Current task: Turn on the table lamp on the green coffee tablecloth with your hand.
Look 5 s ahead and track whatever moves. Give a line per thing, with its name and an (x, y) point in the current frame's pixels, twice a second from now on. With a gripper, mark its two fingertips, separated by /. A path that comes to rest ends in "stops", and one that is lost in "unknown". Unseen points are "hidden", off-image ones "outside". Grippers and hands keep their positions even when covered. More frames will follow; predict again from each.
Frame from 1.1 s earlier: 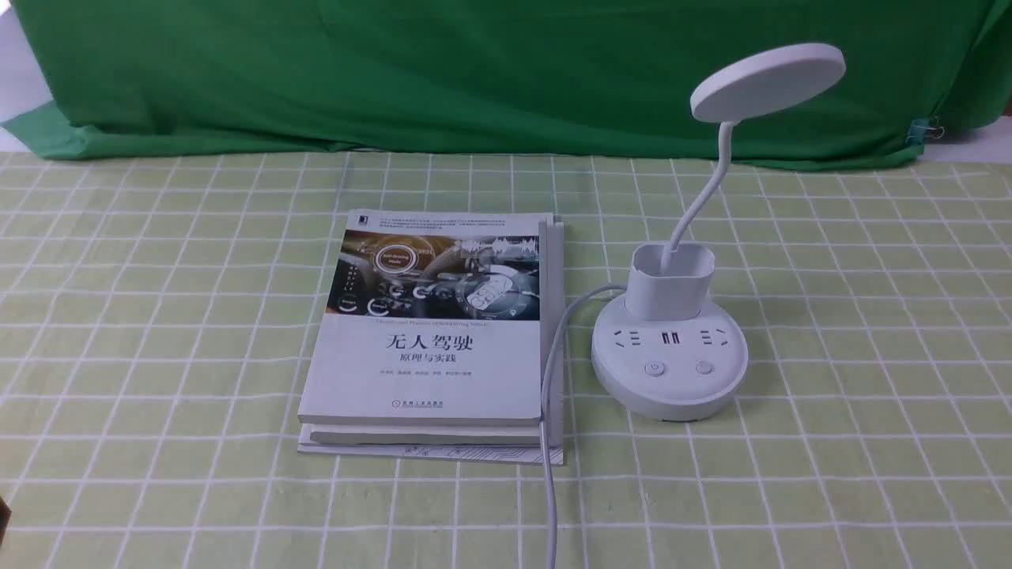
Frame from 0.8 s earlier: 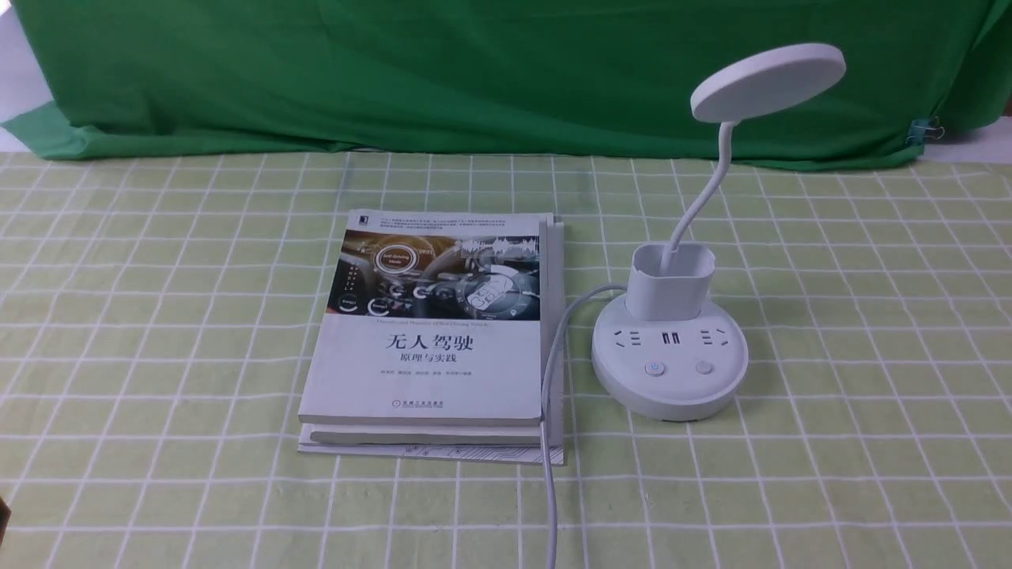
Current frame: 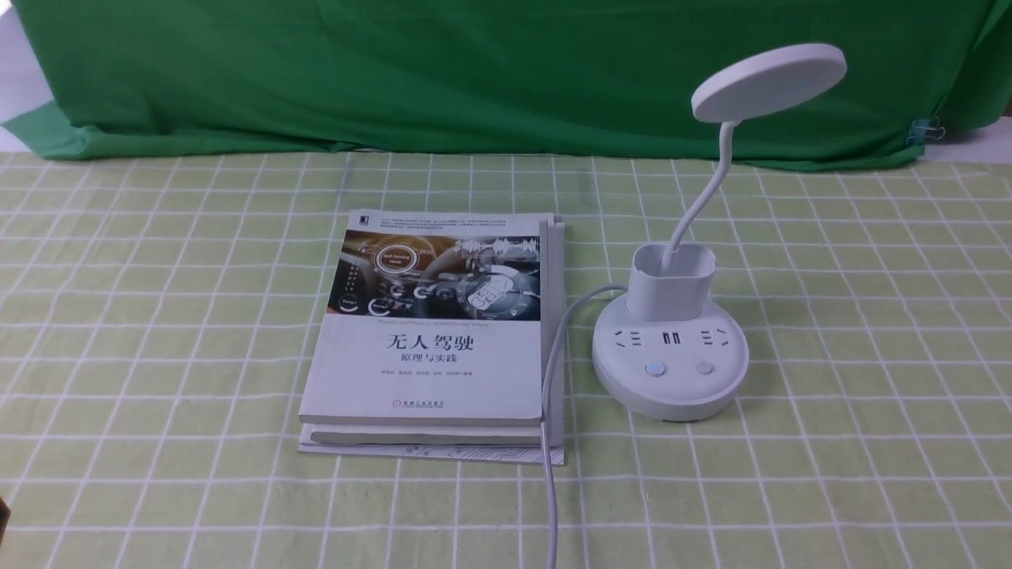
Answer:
robot's right gripper: outside outside outside (934, 401)/(939, 401) (717, 351)/(721, 350) (705, 346)/(708, 345) (706, 350)/(709, 349) (707, 342)/(710, 341) (734, 378)/(738, 376) (806, 466)/(810, 464) (846, 434)/(854, 431)

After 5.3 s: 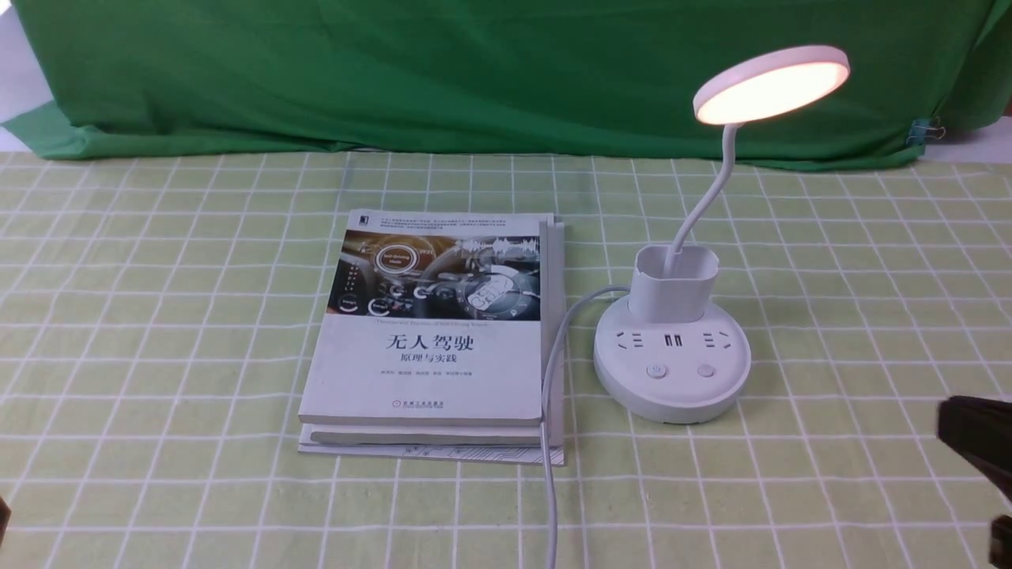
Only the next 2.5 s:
robot's right gripper: (954, 408)/(958, 406) outside outside outside stops

